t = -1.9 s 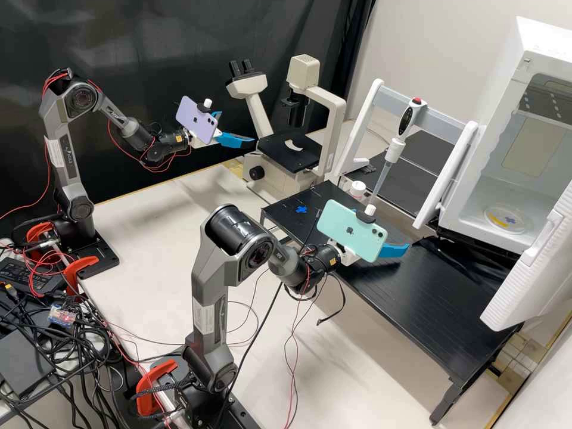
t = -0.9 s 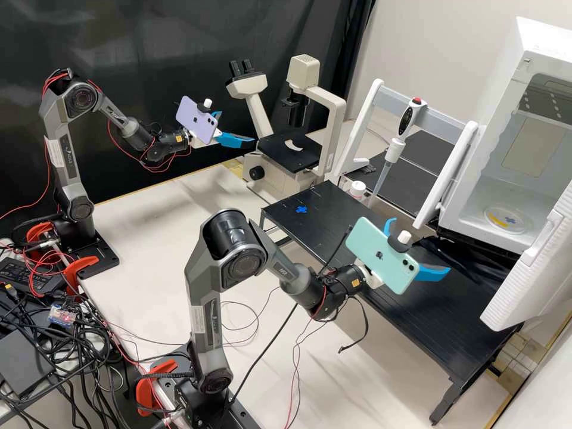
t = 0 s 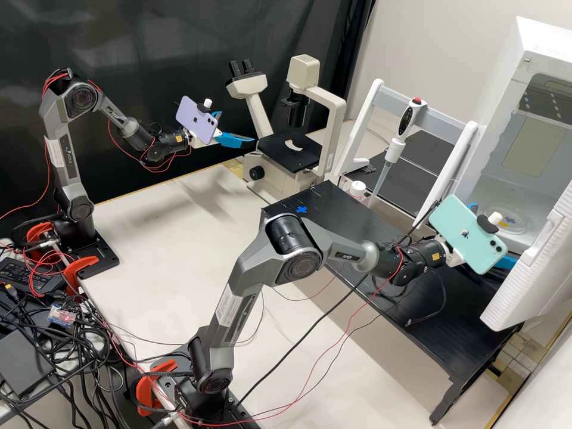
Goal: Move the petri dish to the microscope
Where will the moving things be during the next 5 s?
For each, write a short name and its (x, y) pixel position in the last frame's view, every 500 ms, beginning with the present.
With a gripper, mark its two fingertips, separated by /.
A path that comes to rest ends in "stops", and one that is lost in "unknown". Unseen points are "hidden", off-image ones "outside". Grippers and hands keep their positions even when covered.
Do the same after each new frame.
robot's right gripper: (525, 260)/(483, 209) (531, 237)/(486, 196) (532, 230)/(502, 205) (530, 236)/(502, 210) (526, 243)/(498, 217) (524, 249)/(496, 223) (511, 256)/(482, 228) (475, 278)/(446, 247) (416, 242)/(382, 217) (341, 189)/(304, 180) (295, 160)/(260, 158)

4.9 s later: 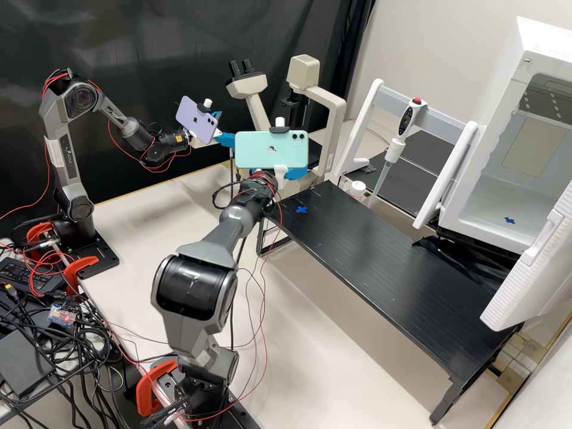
robot's right gripper: (300, 163)/(264, 161) (299, 151)/(267, 148) (312, 145)/(283, 135) (311, 157)/(284, 145) (315, 155)/(289, 142) (316, 154)/(291, 141) (302, 149)/(275, 140) (297, 145)/(269, 137) (317, 155)/(291, 145) (310, 153)/(284, 143) (315, 156)/(274, 140)

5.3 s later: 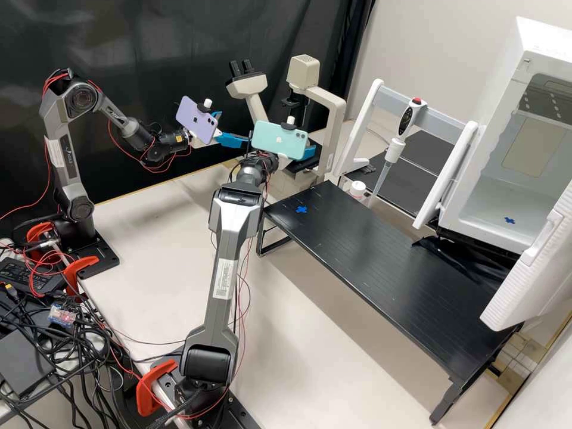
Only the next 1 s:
robot's right gripper: (313, 161)/(272, 146) (306, 155)/(261, 139) (325, 145)/(270, 125)

